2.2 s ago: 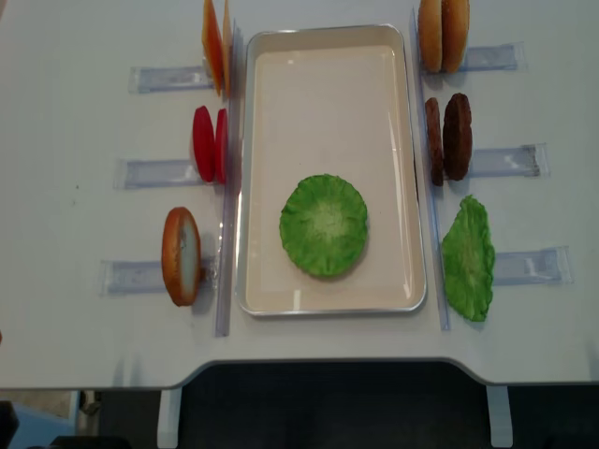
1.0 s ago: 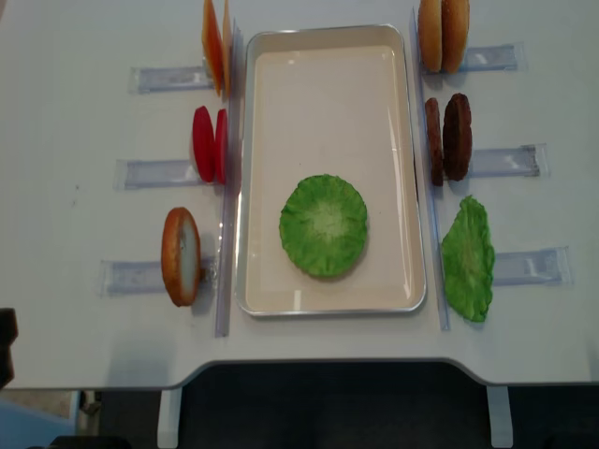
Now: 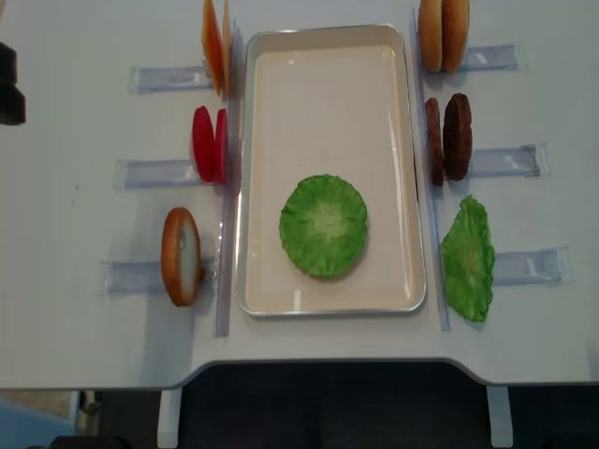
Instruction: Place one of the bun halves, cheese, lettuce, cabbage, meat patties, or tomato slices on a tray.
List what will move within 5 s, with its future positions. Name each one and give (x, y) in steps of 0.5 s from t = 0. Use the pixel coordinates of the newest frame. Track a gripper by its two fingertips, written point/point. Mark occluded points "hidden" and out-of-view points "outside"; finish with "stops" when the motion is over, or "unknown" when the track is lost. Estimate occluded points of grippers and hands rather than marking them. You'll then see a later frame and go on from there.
black robot gripper: (0, 125)/(24, 122) (9, 77)/(42, 73) (21, 54)/(56, 50) (45, 59)/(80, 56) (100, 71)/(137, 71) (154, 84)/(194, 85) (173, 99)/(213, 101) (187, 114)/(225, 116) (197, 127)/(234, 128) (201, 135)/(237, 137) (205, 146)/(239, 148)

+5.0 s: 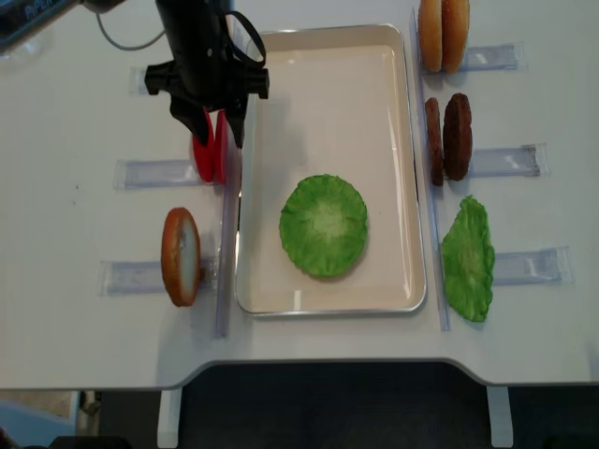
red tomato slice: (221, 146) (221, 146) (221, 146) (221, 146) (222, 146) (222, 146) (222, 140) (231, 126) (257, 132) (279, 131) (304, 128)
black robot gripper: (205, 146)/(240, 148) (205, 146)/(236, 148) (205, 145)/(232, 147) (206, 144)/(229, 146) (214, 143)/(222, 145) (214, 143)/(222, 145) (214, 138)/(222, 139) (223, 124)/(230, 125) (247, 131)/(254, 129) (266, 130)/(273, 128) (288, 127)/(296, 125)

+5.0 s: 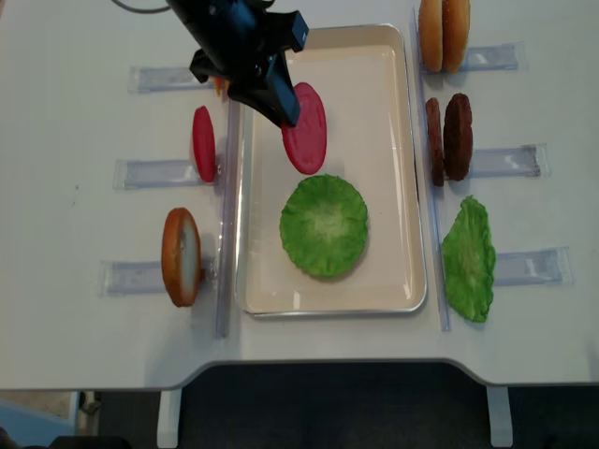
red tomato slice: (304, 128) (331, 120) (332, 183) (334, 200) (334, 206) (335, 210) (339, 213) (338, 218) (334, 222) (330, 226) (330, 226)
black robot gripper: (288, 127)/(296, 125) (312, 120)/(318, 117) (311, 181)/(318, 180) (313, 201)/(320, 199) (313, 208)/(320, 206) (315, 212)/(321, 210) (317, 215)/(325, 213) (312, 218)/(325, 214) (301, 219)/(325, 213) (290, 219)/(323, 212) (266, 199)/(301, 196)

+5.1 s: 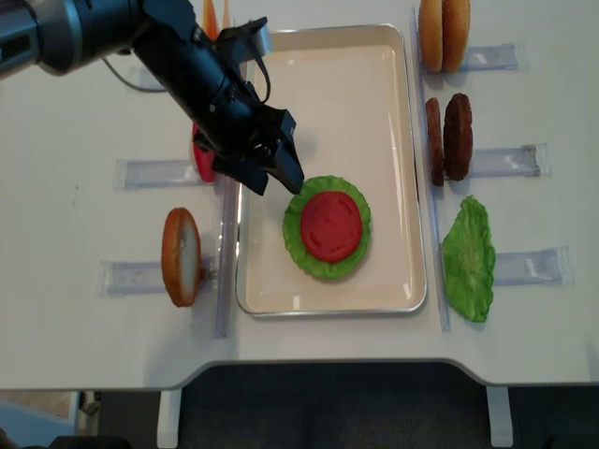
black robot gripper: (262, 195)/(298, 194) (226, 185)/(264, 189) (199, 160)/(241, 168) (150, 131)/(195, 135) (100, 104)/(149, 103) (72, 120)/(117, 117) (54, 155)/(94, 151) (37, 193)/(73, 187) (16, 290)/(57, 263) (5, 312)/(57, 312) (0, 320)/(42, 324)

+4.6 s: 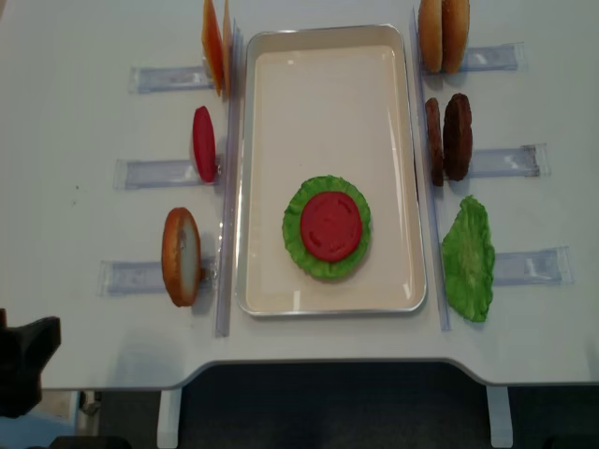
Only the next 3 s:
black robot gripper: (3, 311)/(58, 320) (0, 320)/(40, 324) (0, 320)/(31, 323) (0, 318)/(17, 319) (0, 316)/(6, 316) stops

